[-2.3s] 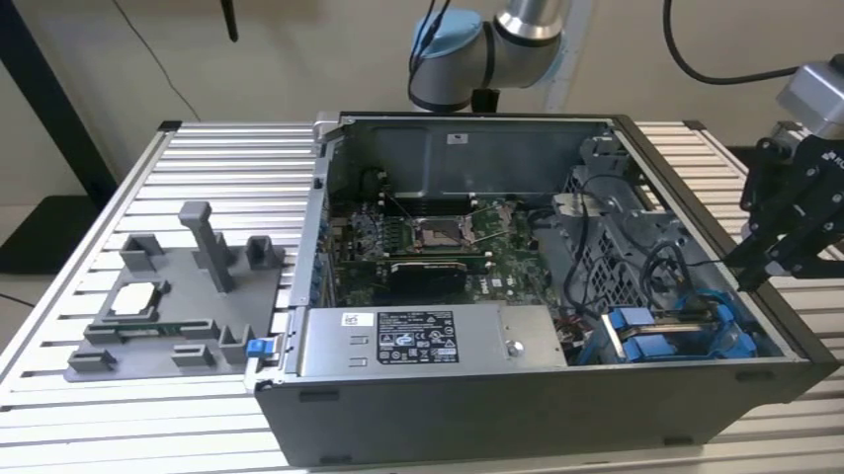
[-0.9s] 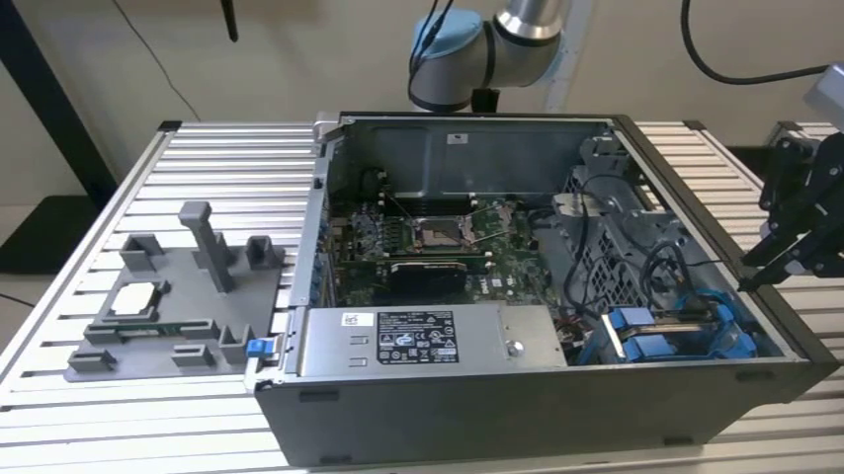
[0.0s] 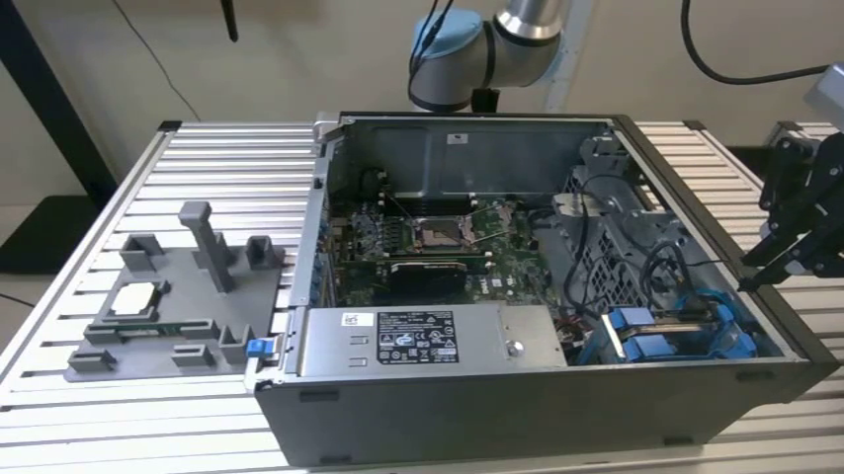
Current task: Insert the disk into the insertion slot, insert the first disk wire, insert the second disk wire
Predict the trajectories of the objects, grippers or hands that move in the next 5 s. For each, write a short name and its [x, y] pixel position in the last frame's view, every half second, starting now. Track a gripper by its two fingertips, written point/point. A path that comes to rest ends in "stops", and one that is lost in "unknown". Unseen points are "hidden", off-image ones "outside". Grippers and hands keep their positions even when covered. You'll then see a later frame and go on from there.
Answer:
gripper: [744, 221]/[805, 302] [742, 225]/[803, 306] [757, 274]/[757, 274] [756, 275]/[756, 275] [739, 229]/[800, 310] [739, 229]/[799, 310] [738, 229]/[796, 310] [754, 277]/[754, 277] stops

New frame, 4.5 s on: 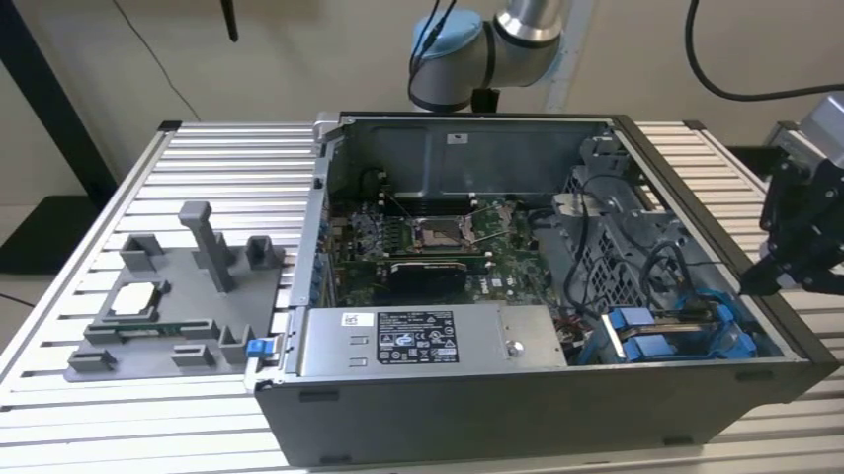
black disk wire: [671, 270] [670, 270] [668, 267] [665, 263] [659, 259] [654, 256] [651, 253] [648, 251] [645, 248] stops
gripper: [757, 283]/[757, 283] [756, 283]/[756, 283] [749, 279]/[749, 279] [741, 272]/[741, 272] [731, 265]/[731, 265] [722, 255]/[722, 255] [713, 245]/[713, 245] [705, 240]/[705, 240] [701, 238]/[701, 238] [697, 237]/[697, 237] [689, 239]/[689, 239]

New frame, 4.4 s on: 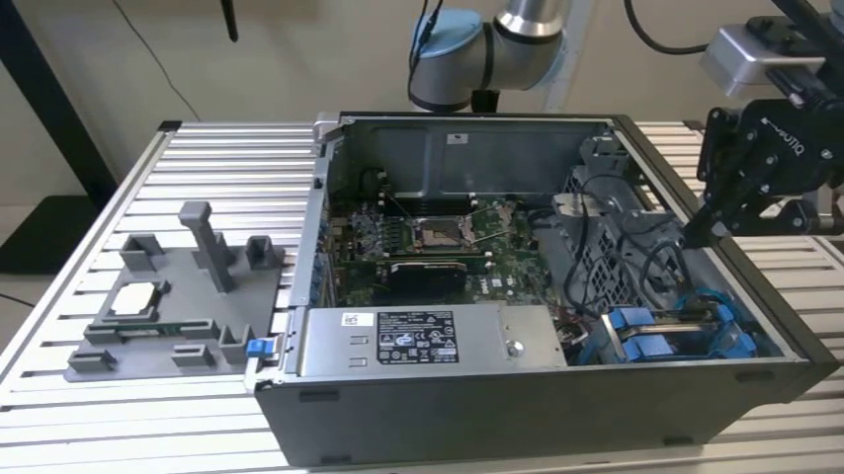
black disk wire: [642, 246] [641, 247] [639, 248] [638, 249] [637, 250] [635, 253] [635, 257] [634, 259] stops
gripper: [699, 236]/[699, 236] [691, 238]/[691, 238] [686, 241]/[686, 241] [686, 242]/[686, 242] [685, 245]/[685, 245] [682, 251]/[682, 251] [681, 256]/[681, 256] [679, 259]/[679, 259] [678, 262]/[678, 262] stops

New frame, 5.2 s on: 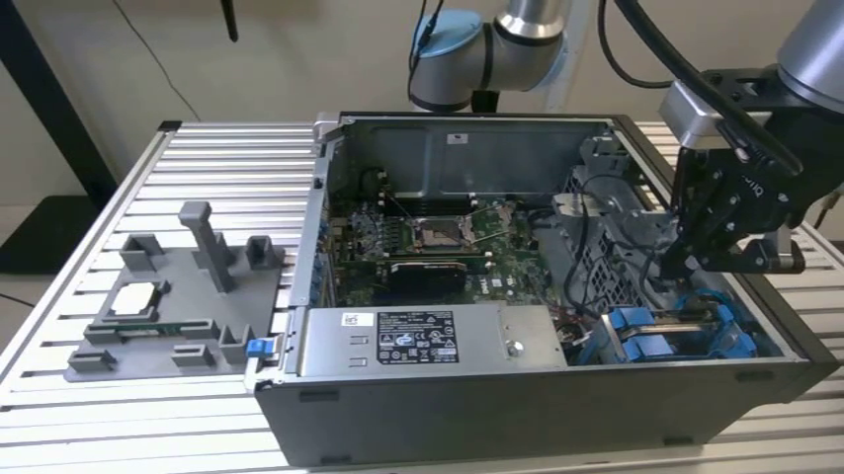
gripper: [675, 268]/[675, 268] [673, 271]/[673, 271] [672, 273]/[672, 273] [671, 276]/[671, 276] [669, 278]/[669, 278] [667, 281]/[667, 281] [665, 285]/[665, 285] [668, 290]/[668, 290] [671, 290]/[671, 290] [677, 293]/[677, 293] [686, 294]/[686, 294]

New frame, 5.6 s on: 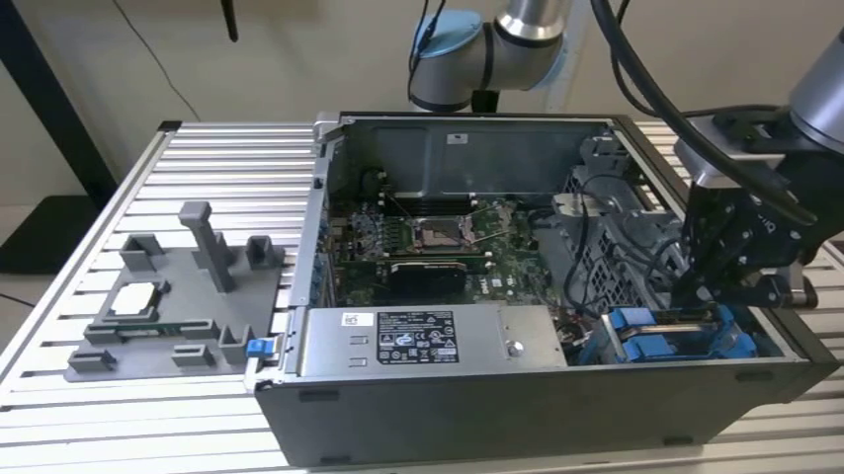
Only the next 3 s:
gripper: [687, 297]/[687, 297] [686, 299]/[686, 299] [685, 301]/[685, 301] [684, 304]/[684, 304] [669, 262]/[711, 341] [676, 251]/[721, 331] [687, 234]/[736, 314]

